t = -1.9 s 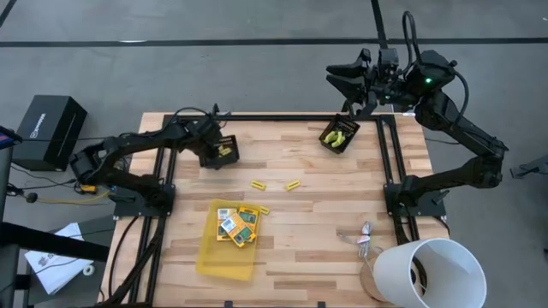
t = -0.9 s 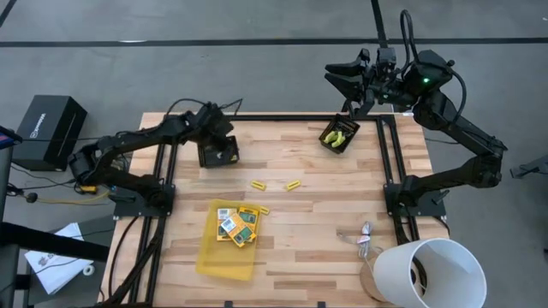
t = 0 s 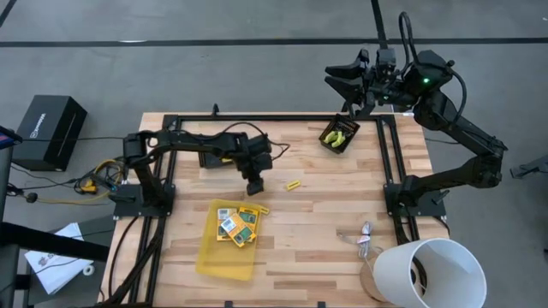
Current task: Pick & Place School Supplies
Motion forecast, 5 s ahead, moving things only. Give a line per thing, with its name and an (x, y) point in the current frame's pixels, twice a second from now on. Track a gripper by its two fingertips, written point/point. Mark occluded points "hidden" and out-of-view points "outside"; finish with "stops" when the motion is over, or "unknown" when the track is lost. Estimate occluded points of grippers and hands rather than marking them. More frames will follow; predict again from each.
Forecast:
small yellow clip: hidden (258, 185) (258, 185) (258, 185) (258, 185) (258, 185) (258, 185) (258, 183) (256, 178) (246, 166) (235, 154)
robot's left gripper: (262, 184)/(264, 190) (258, 179)/(257, 187) (258, 182)/(257, 189) (259, 184)/(258, 191) (259, 184)/(258, 190) (257, 187)/(255, 193) (257, 186)/(255, 192) (254, 180)/(252, 187) (254, 182)/(253, 187) (261, 178)/(261, 179) (242, 145)/(242, 146)

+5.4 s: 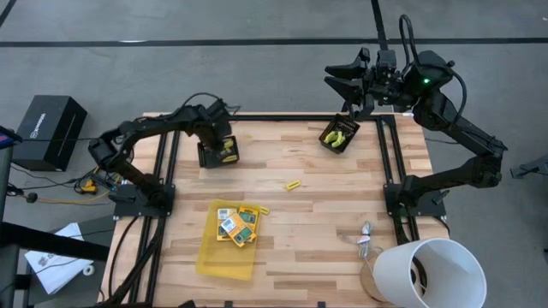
small yellow clip: (226, 145) (224, 151) (222, 157) stops
robot's left gripper: (222, 148)/(223, 149) (212, 160)/(215, 164) (219, 144)/(224, 150) (273, 163)/(276, 169) (294, 181)/(298, 187) (293, 180)/(297, 185) (292, 181)/(296, 185) stops
robot's right gripper: (326, 78)/(326, 69) (326, 75)/(327, 67) (329, 71)/(329, 63) (330, 71)/(330, 62) (338, 77)/(339, 68) (346, 76)/(348, 68) stops

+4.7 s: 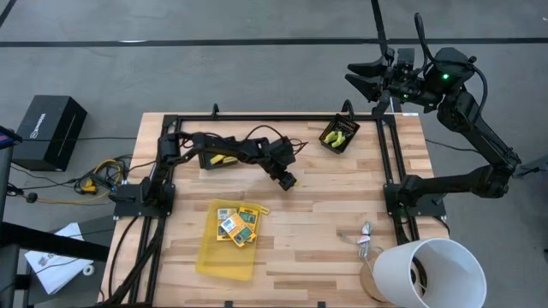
small yellow clip: hidden (293, 187) (293, 187) hidden (293, 187) hidden (292, 187) (291, 185) (289, 182) (285, 176) (274, 160)
robot's left gripper: (290, 182)/(293, 186) (290, 185)/(293, 189) (295, 180)/(298, 184) (292, 184)/(296, 187) (293, 184)/(296, 187) (294, 186)/(297, 190) (293, 187)/(296, 190) (290, 184)/(294, 187) (289, 183)/(292, 186) (290, 185)/(290, 186) (291, 167)/(291, 168)

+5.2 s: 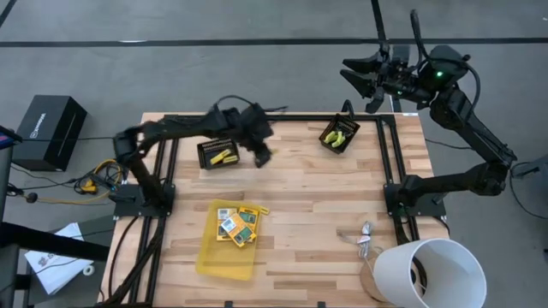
small yellow clip: (270, 154) (226, 144) (226, 155) (226, 155) hidden hidden hidden (224, 157) (224, 157) hidden hidden
yellow crayon box: (247, 223) (247, 223) (247, 223) (247, 223) (247, 223) (246, 223) (244, 224) (241, 225) (236, 225) stops
robot's left gripper: (272, 153)/(273, 154) (227, 145)/(228, 146) (220, 158)/(221, 160) (224, 150)/(228, 155) (244, 173)/(245, 177) (269, 192)/(269, 192) (273, 219)/(273, 219) (254, 225)/(254, 225) (253, 220)/(253, 220) (259, 194)/(259, 195) (264, 205)/(264, 205)
robot's right gripper: (340, 71)/(343, 63) (331, 71)/(334, 63) (318, 67)/(321, 60) (318, 65)/(320, 58) (318, 65)/(320, 58) (318, 68)/(319, 61) (317, 72)/(318, 65) (316, 76)/(317, 68) (316, 76)/(317, 68) (318, 72)/(319, 64) (318, 71)/(319, 63)

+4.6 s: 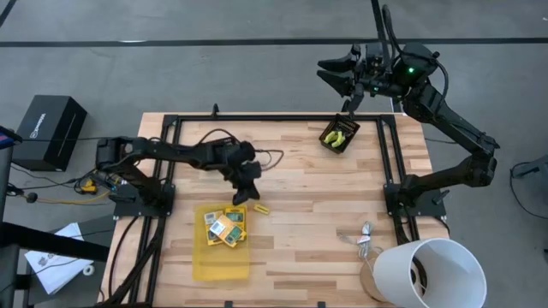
robot's left gripper: (260, 197)/(259, 199) (264, 206)/(264, 207) (265, 205)/(265, 207) (265, 205)/(265, 207) (264, 208)/(264, 210) (265, 209)/(264, 210) (263, 213)/(263, 214) (264, 208)/(263, 209) (264, 202)/(264, 203) (269, 187)/(268, 188) (268, 182)/(267, 190)

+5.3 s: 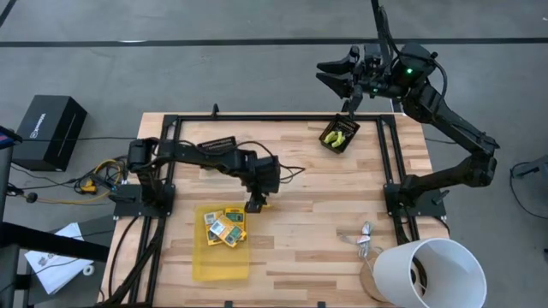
small yellow clip: (263, 204) hidden hidden hidden hidden hidden hidden (223, 152) stops
robot's left gripper: (268, 194)/(266, 203) (267, 200)/(265, 209) (267, 205)/(266, 212) (267, 203)/(267, 204) (265, 149)/(265, 150) (226, 136)/(227, 137) (223, 152)/(224, 153) (220, 147)/(221, 147) (222, 143)/(224, 145) (217, 132)/(220, 133) (210, 138)/(208, 140)
robot's right gripper: (317, 74)/(318, 66) (317, 75)/(317, 67) (316, 76)/(317, 68) (317, 75)/(317, 67) (318, 72)/(319, 63) (318, 66)/(320, 58) (319, 64)/(320, 57) (318, 64)/(320, 57) (318, 65)/(320, 58) (319, 67)/(320, 60) (321, 95)/(322, 87)

